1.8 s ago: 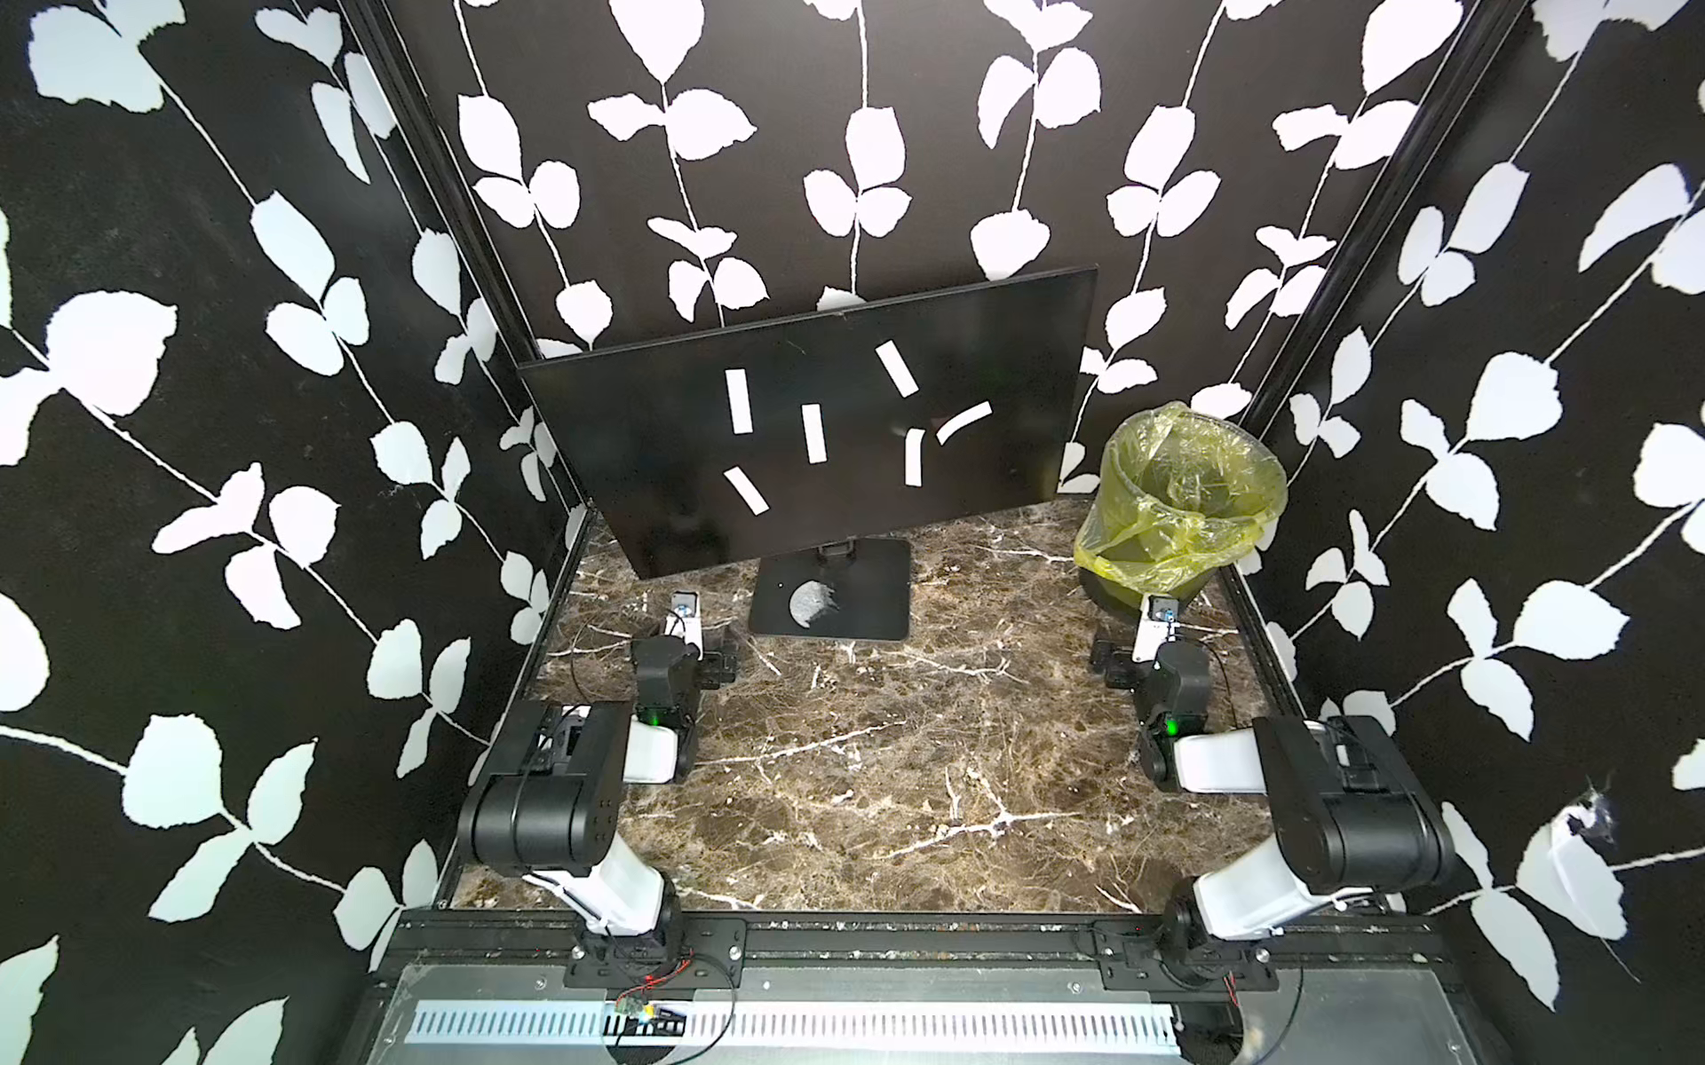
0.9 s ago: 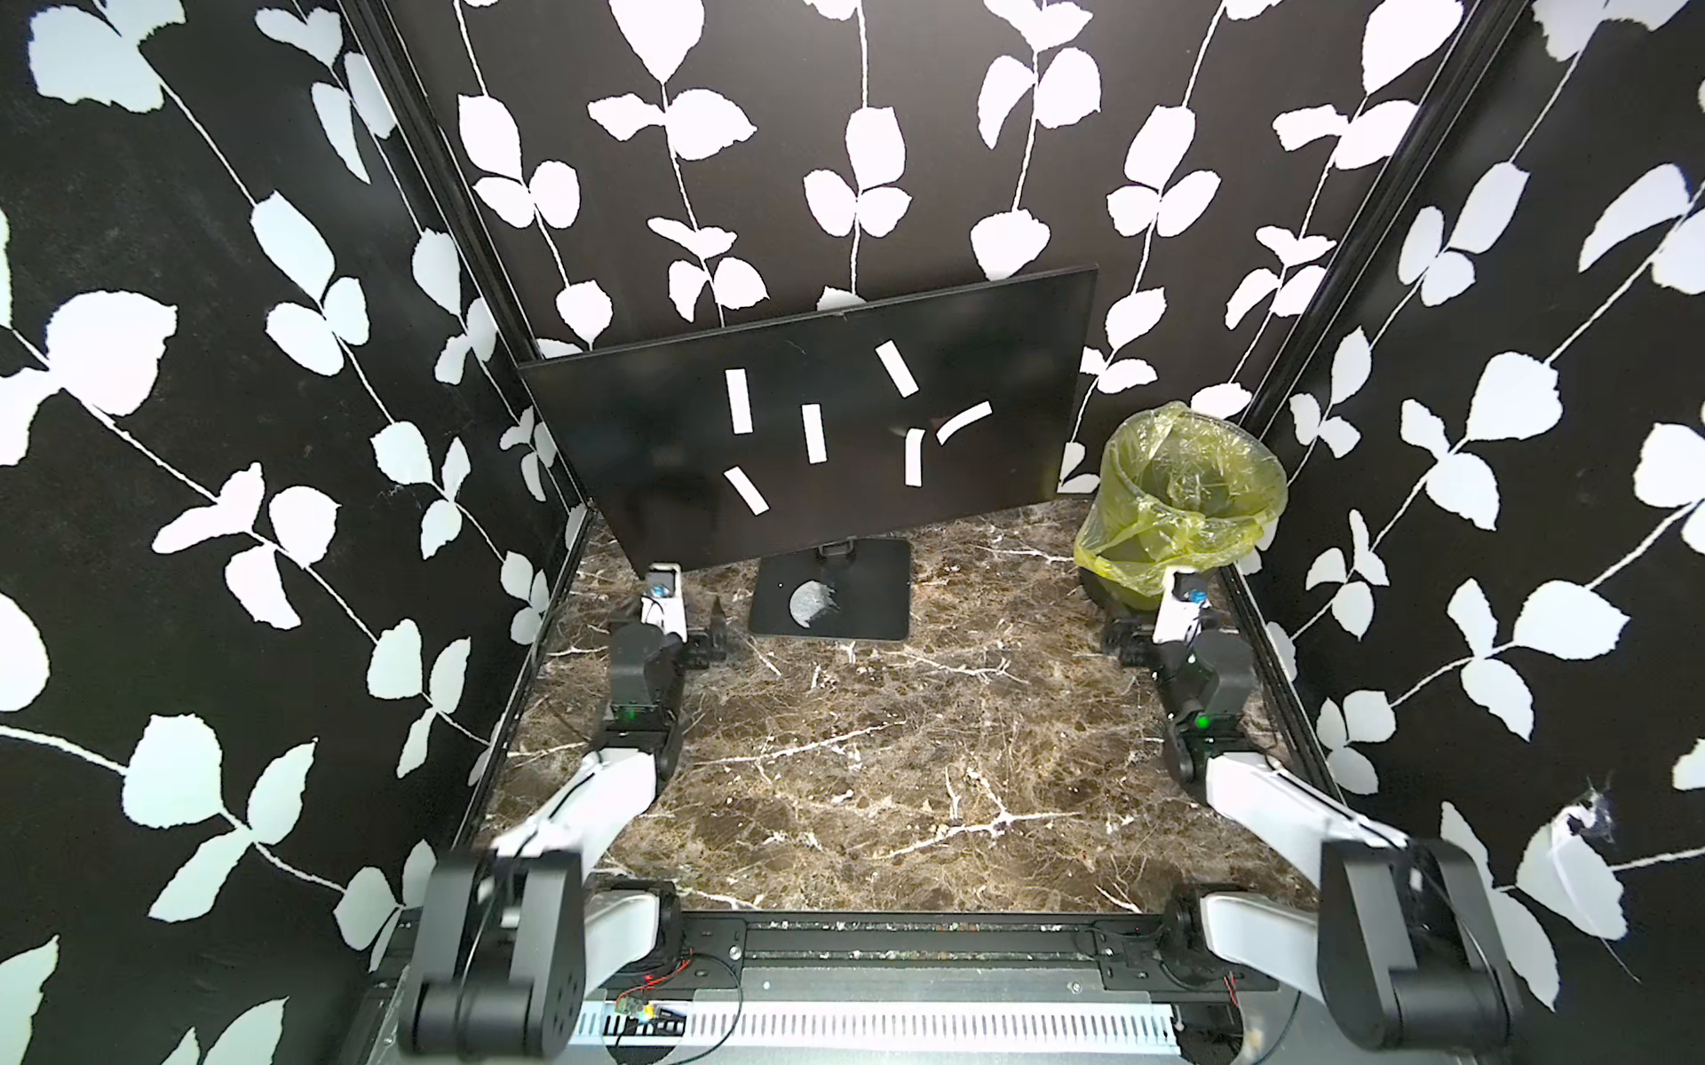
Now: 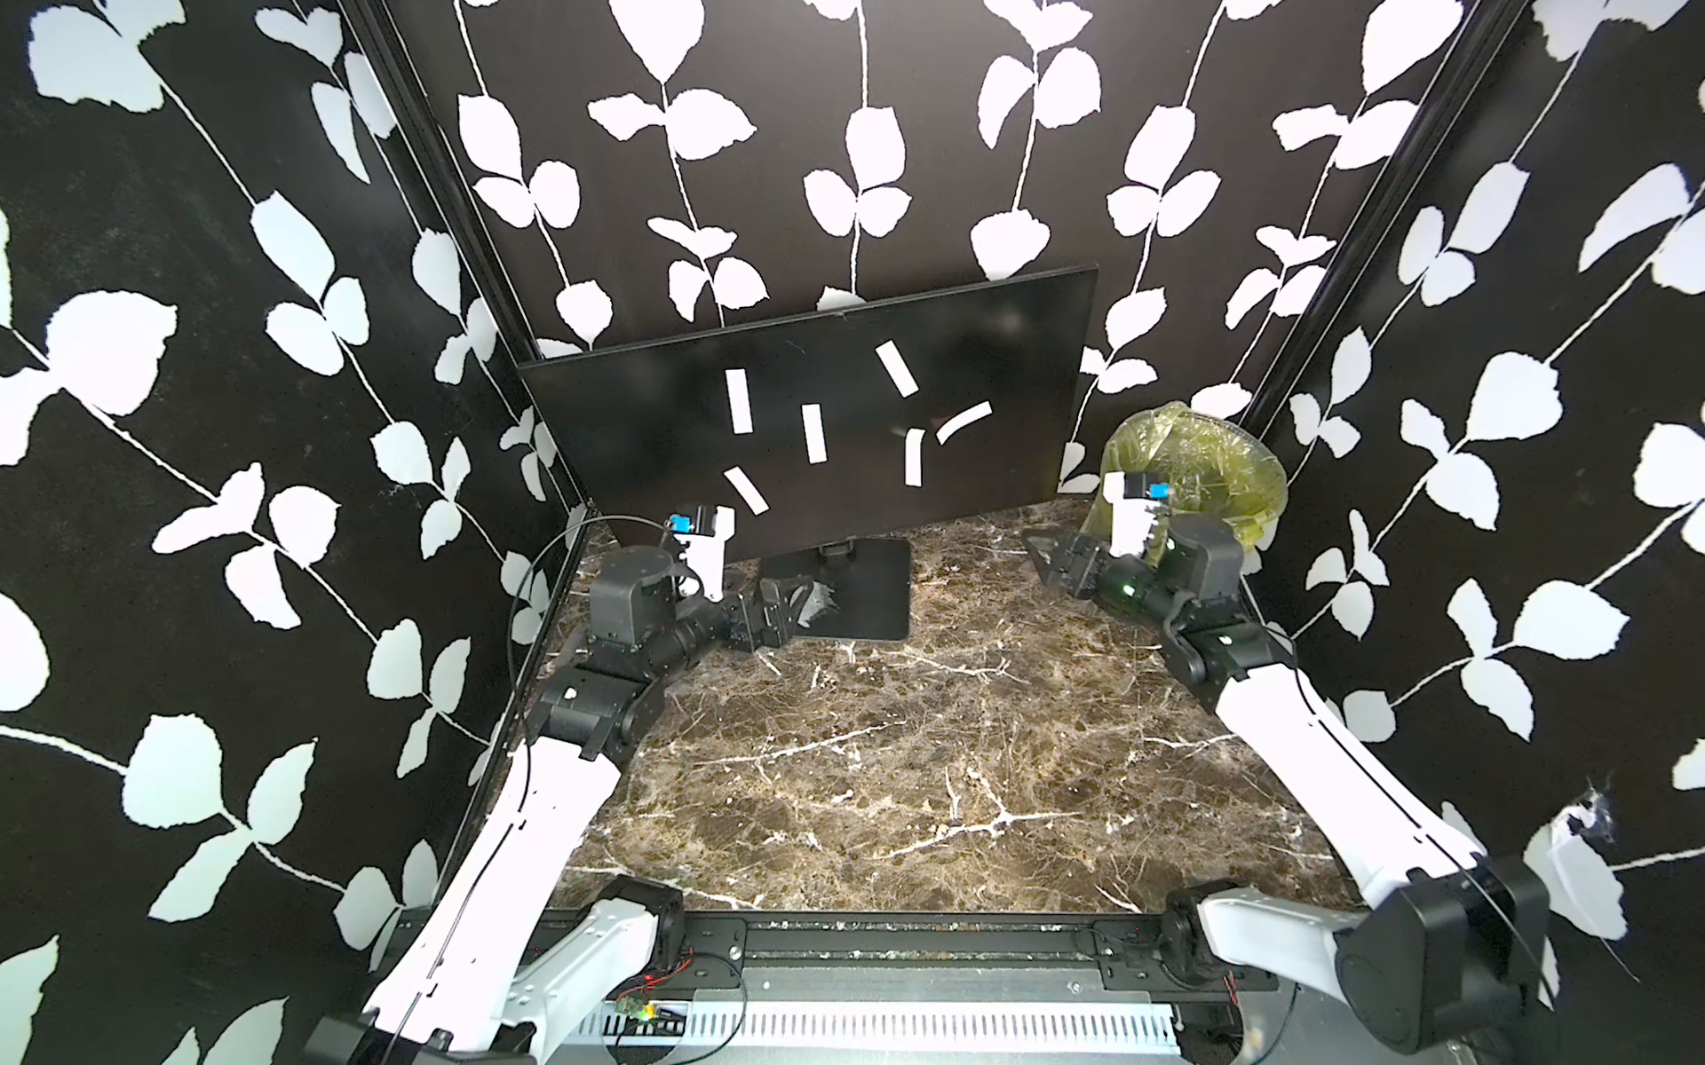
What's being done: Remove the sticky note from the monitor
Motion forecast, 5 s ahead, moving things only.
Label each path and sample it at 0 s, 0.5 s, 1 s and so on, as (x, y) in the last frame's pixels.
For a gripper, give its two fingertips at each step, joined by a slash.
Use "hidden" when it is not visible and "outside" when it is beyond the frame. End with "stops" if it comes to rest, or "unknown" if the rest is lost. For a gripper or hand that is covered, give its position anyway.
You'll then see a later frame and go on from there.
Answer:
robot's left gripper: (749, 576)/(808, 582) (783, 506)/(839, 517) (810, 491)/(865, 506) (812, 494)/(867, 509) (812, 496)/(867, 511) (811, 497)/(866, 513) stops
robot's right gripper: (1023, 536)/(1064, 543) (977, 446)/(1013, 465) (958, 437)/(979, 464) (940, 431)/(957, 459) (934, 432)/(947, 455) (931, 436)/(941, 454) (932, 431)/(942, 450) (933, 429)/(942, 446) (936, 432)/(940, 440) (939, 434)/(939, 434) (958, 446)/(958, 446)

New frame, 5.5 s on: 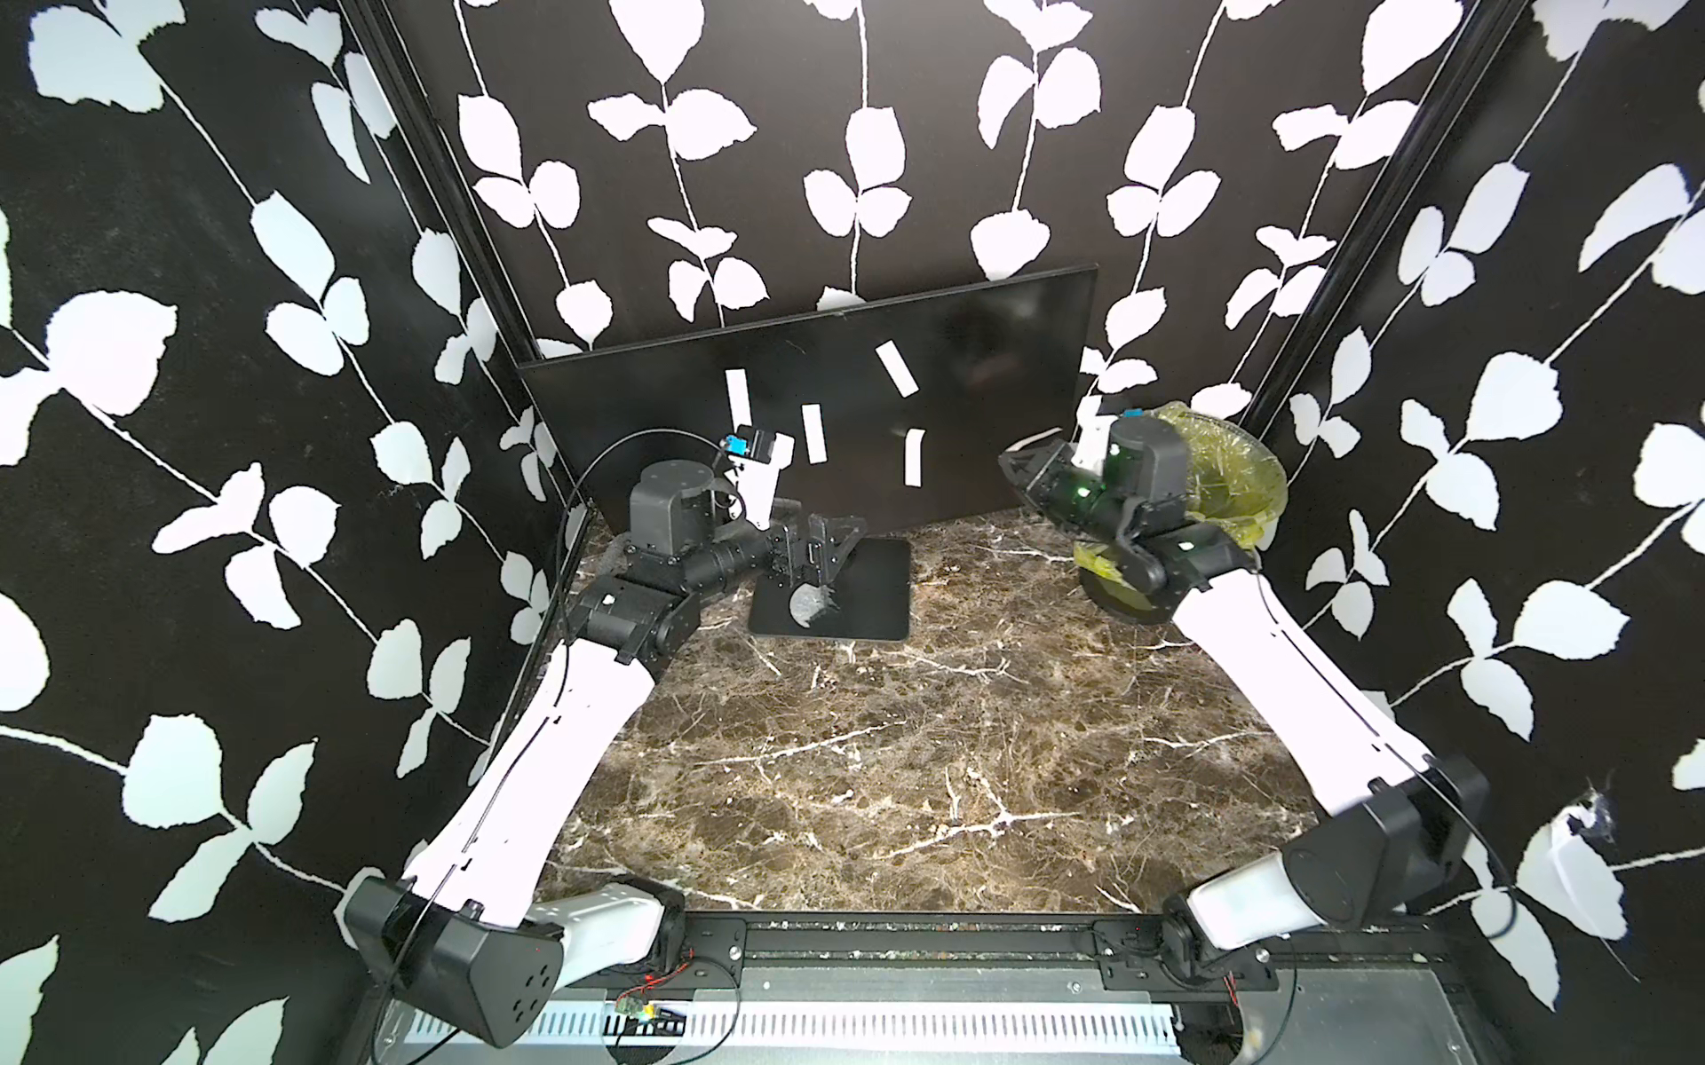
pink sticky note: (1031, 442) (1135, 429) hidden hidden hidden hidden hidden hidden hidden hidden hidden
robot's left gripper: (806, 508)/(862, 526) (811, 510)/(866, 526) (838, 521)/(892, 539) (845, 521)/(899, 539) (846, 521)/(900, 540) (845, 519)/(900, 538) (840, 525)/(895, 545) stops
robot's right gripper: (1007, 461)/(1007, 461) (1184, 484)/(1184, 484) (1197, 510)/(1197, 510) (1192, 516)/(1192, 516) (1176, 497)/(1224, 499) (1114, 468)/(1173, 468) (928, 490)/(967, 495) (894, 470)/(928, 478) (895, 475)/(927, 481) (907, 478)/(908, 478) (911, 483)/(911, 483)

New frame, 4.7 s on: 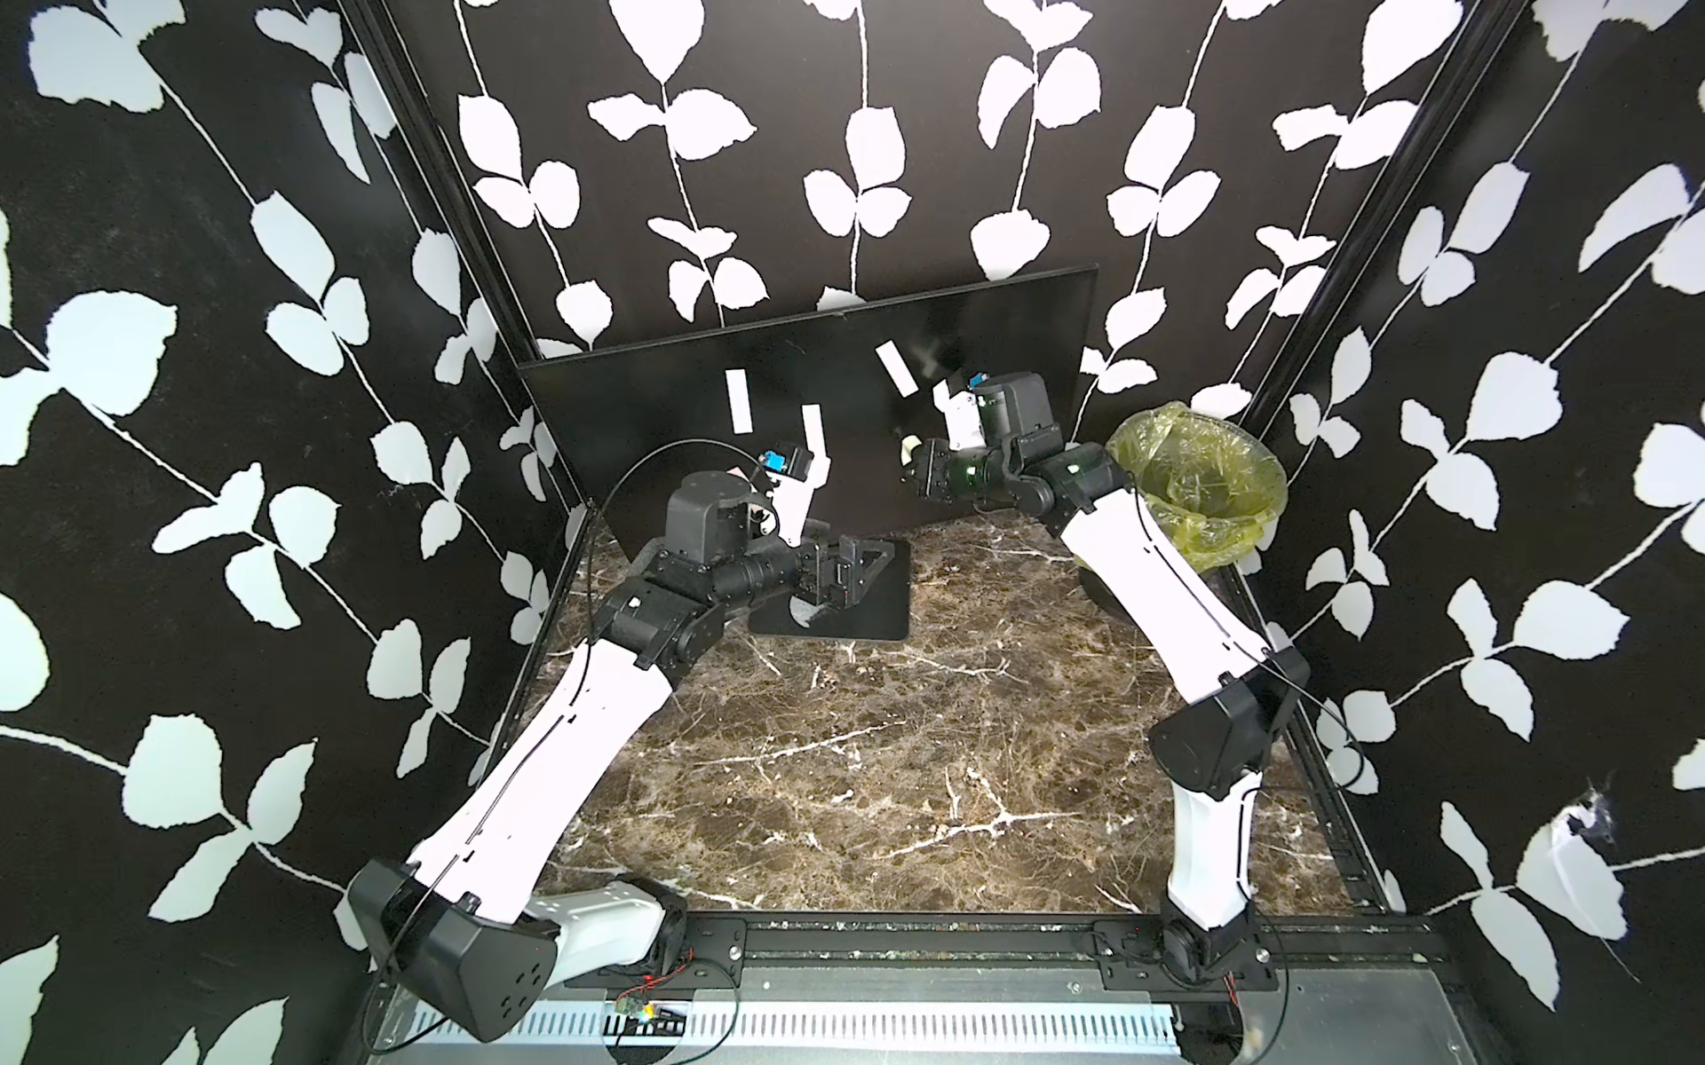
pale yellow sticky note: (908, 453) (930, 466) (1148, 439) hidden hidden hidden hidden hidden hidden hidden hidden
robot's right gripper: (907, 476)/(907, 476) (929, 488)/(929, 488) (1141, 462)/(1141, 462) (1219, 489)/(1219, 489) (1184, 481)/(1235, 495) (1060, 447)/(1101, 452) (950, 420)/(980, 419) (925, 424)/(953, 421) (917, 386)/(942, 385) (908, 388)/(933, 389) (900, 391)/(923, 393)

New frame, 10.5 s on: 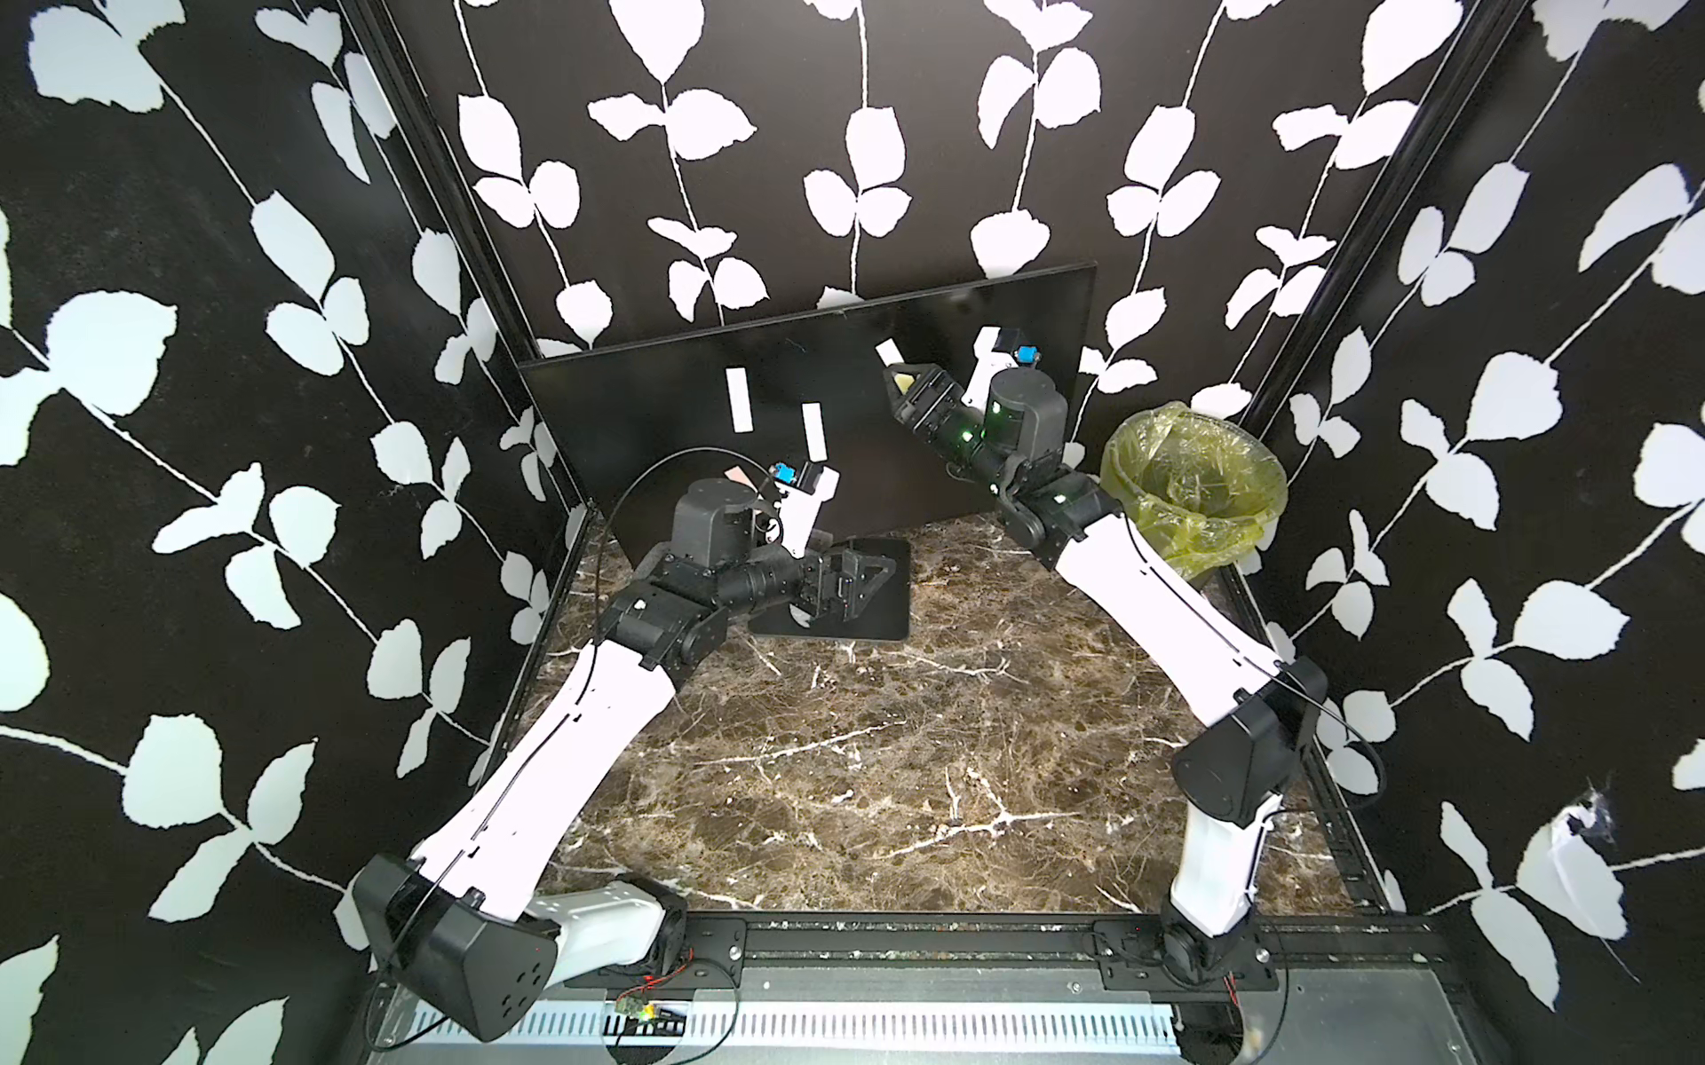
pale yellow sticky note: (895, 367) (895, 367) (895, 367) (895, 367) (895, 367) (923, 376) (1091, 418) (1200, 469) (1175, 474) hidden hidden
robot's right gripper: (891, 371)/(918, 397) (882, 367)/(908, 392) (881, 367)/(904, 388) (889, 369)/(903, 381) (900, 370)/(900, 371) (918, 377)/(918, 377) (1160, 405)/(1160, 405) (1216, 476)/(1216, 476) (1193, 450)/(1227, 477) (1194, 455)/(1248, 467) (1148, 468)/(1209, 478)

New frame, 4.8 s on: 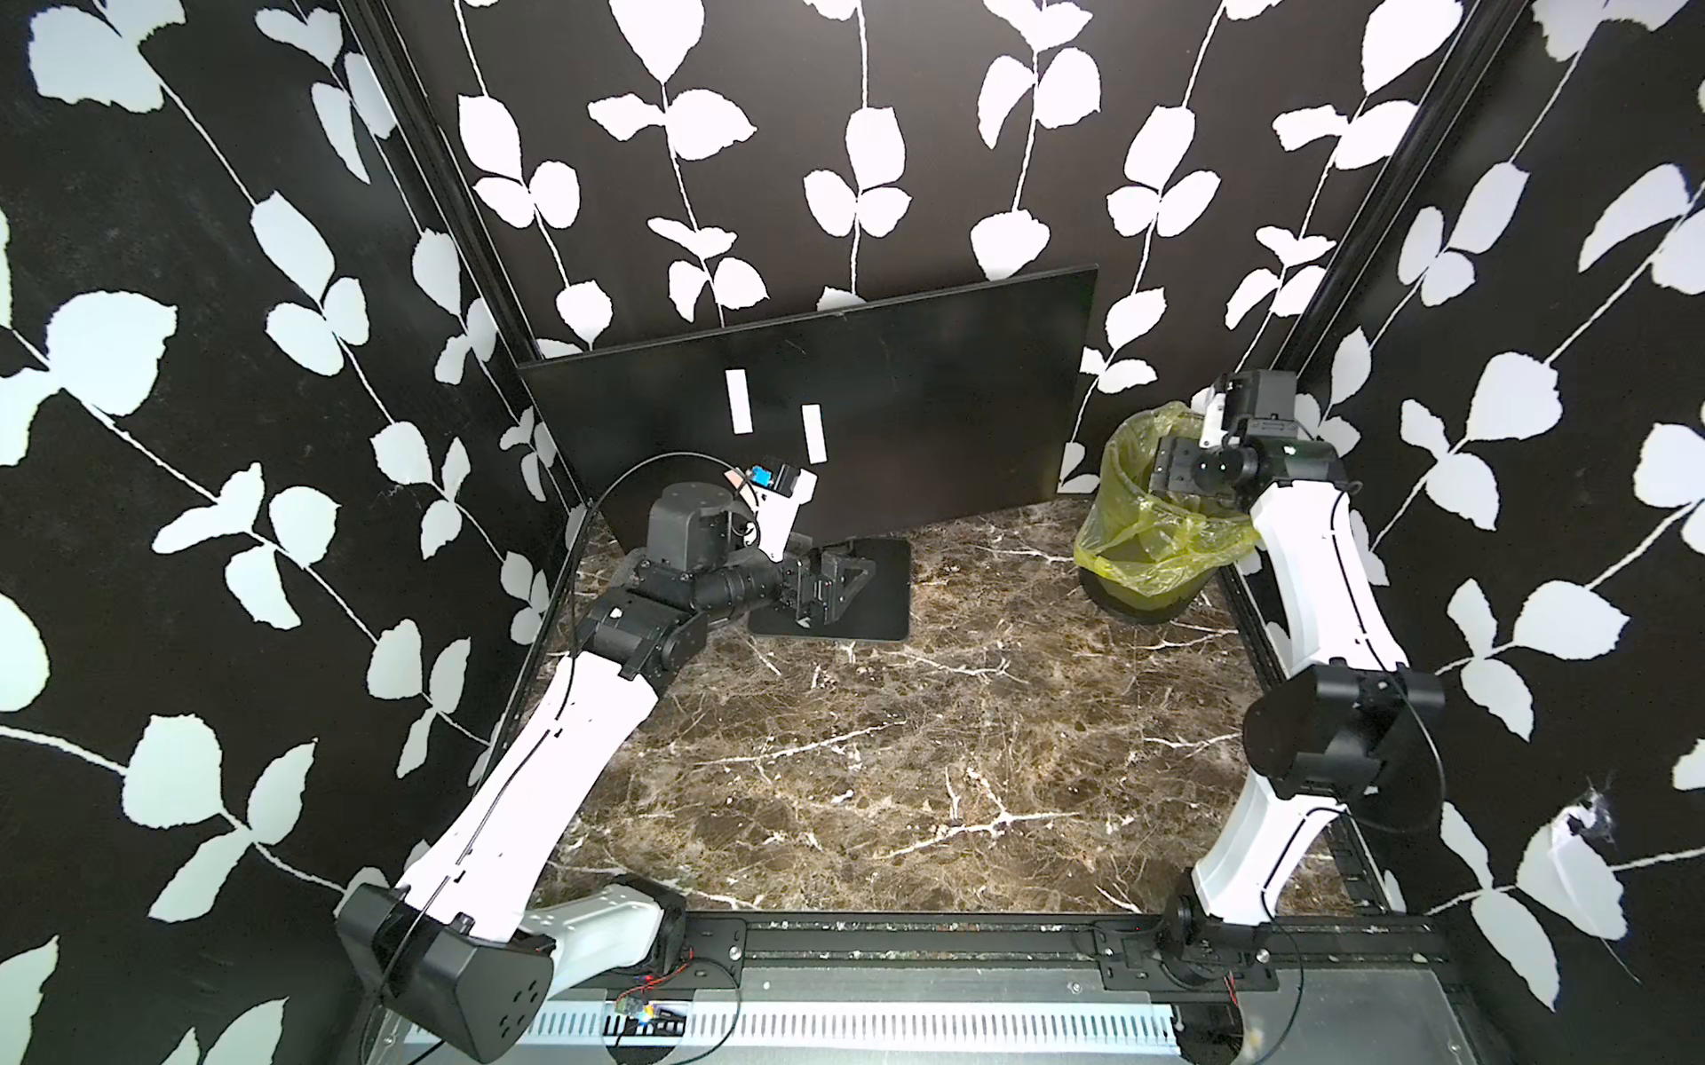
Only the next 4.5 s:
robot's left gripper: (815, 543)/(870, 567) (816, 544)/(870, 567) (817, 545)/(872, 568) (819, 548)/(873, 570) (813, 548)/(868, 571) (769, 569)/(826, 588) stops
robot's right gripper: (1160, 470)/(1221, 479) (1140, 475)/(1200, 483) (1122, 471)/(1181, 477) (1109, 487)/(1166, 490) (1007, 443)/(1057, 434) (843, 475)/(883, 474) (803, 456)/(841, 464) (796, 443)/(834, 452) (795, 450)/(827, 458) (802, 445)/(814, 449)

